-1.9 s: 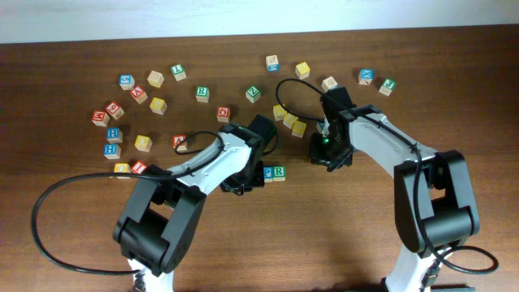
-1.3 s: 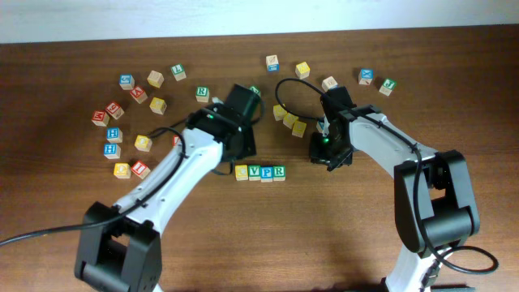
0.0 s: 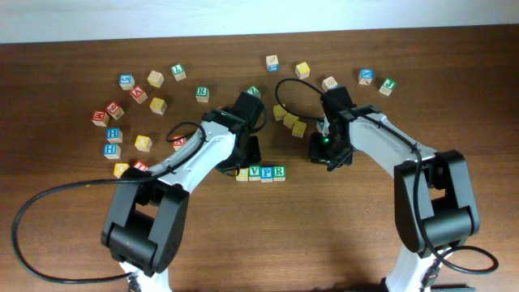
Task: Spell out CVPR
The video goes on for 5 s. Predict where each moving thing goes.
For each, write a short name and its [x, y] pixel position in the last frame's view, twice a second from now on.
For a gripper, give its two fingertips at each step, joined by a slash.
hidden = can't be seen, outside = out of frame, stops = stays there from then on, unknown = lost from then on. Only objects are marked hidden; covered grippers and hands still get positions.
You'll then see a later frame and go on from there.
robot's left gripper: [244, 163]/[244, 163] [216, 168]/[216, 168] [237, 177]/[237, 177] [236, 176]/[236, 176] [208, 174]/[208, 174] [175, 172]/[175, 172] [175, 172]/[175, 172] [175, 172]/[175, 172] [175, 172]/[175, 172] [178, 172]/[178, 172] [206, 169]/[206, 169]
robot's right gripper: [313, 160]/[321, 162] [299, 168]/[307, 169] [288, 171]/[296, 172] [288, 171]/[295, 172] [293, 190]/[302, 190] [272, 191]/[272, 191] [271, 192]/[272, 192] [269, 188]/[269, 188] [269, 187]/[270, 187] [276, 195]/[276, 195] [305, 169]/[305, 169]

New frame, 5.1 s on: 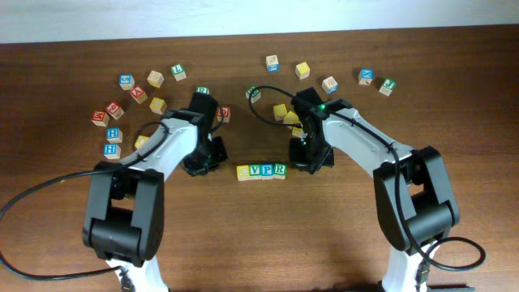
robot's left gripper: [216, 169]/[216, 169] [234, 168]/[234, 168] [233, 167]/[233, 167] [234, 175]/[234, 175] [233, 175]/[233, 175] [224, 175]/[224, 175] [158, 163]/[196, 146] stops
robot's right gripper: [300, 169]/[300, 169] [286, 172]/[286, 172] [285, 175]/[286, 175] [285, 173]/[286, 173] [285, 172]/[288, 172] [299, 171]/[303, 172] [307, 187]/[351, 182] [319, 200]/[364, 195] [358, 153]/[402, 152] [362, 173]/[404, 165] [356, 179]/[397, 170]

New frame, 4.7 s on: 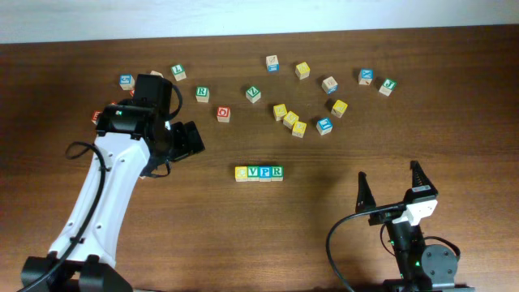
robot's left gripper: [158, 163]/[196, 146] [158, 163]/[196, 146] [158, 163]/[196, 146] [158, 163]/[196, 146] [164, 138]/[204, 132] [148, 170]/[193, 178] [135, 185]/[179, 188] [132, 184]/[176, 185] [127, 187]/[170, 183] stops
robot's right gripper: [362, 173]/[405, 165] [356, 180]/[397, 171] [359, 178]/[400, 171] stops

